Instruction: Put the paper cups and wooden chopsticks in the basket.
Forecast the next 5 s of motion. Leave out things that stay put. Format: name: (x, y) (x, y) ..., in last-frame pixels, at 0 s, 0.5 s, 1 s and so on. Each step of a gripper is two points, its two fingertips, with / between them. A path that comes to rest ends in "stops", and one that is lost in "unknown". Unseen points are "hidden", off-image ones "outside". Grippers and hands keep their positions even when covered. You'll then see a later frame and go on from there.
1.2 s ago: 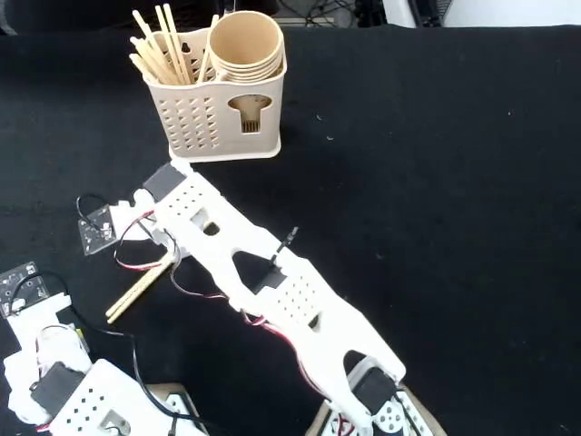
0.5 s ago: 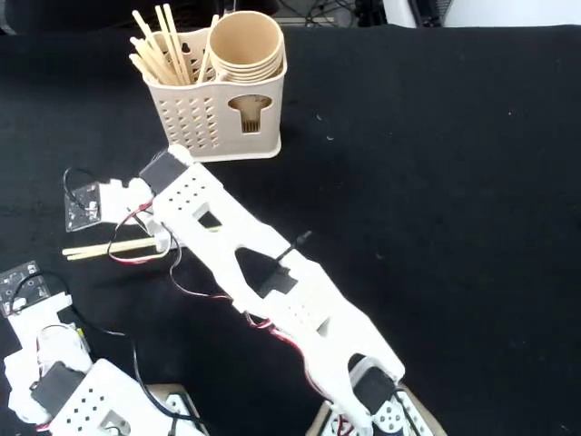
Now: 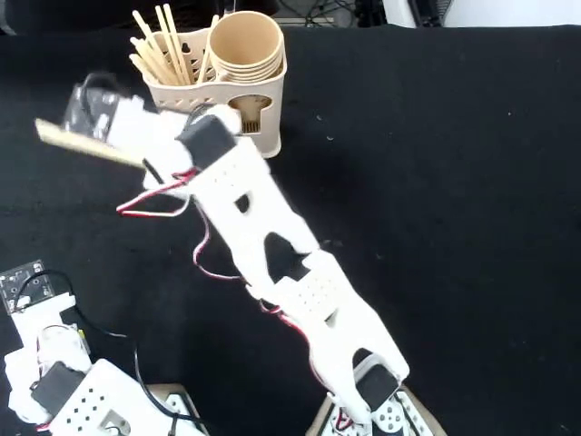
wooden chopstick: (125, 154) (129, 65) (185, 45) (186, 48) (178, 64) (172, 73) stops
wooden chopstick: (126, 159) (127, 69) (182, 47) (183, 51) (179, 67) (177, 76) stops
left gripper: (77, 332)/(70, 337) (79, 329)/(71, 333) (79, 328)/(72, 332) (79, 328)/(72, 332) (79, 328)/(72, 332) (79, 328)/(72, 332) (84, 314)/(76, 318) (112, 296)/(103, 298) (130, 291)/(121, 292) (134, 294)/(125, 295) (138, 297)/(129, 298)
right gripper: (144, 170)/(147, 158) (132, 78)/(142, 68) (146, 24)/(162, 20) (164, 17)/(181, 16) (158, 35)/(175, 32) (147, 36)/(181, 28) (211, 31)/(263, 22) (317, 78)/(354, 73) (358, 152)/(378, 150) (358, 224)/(373, 222) (359, 296)/(368, 293)

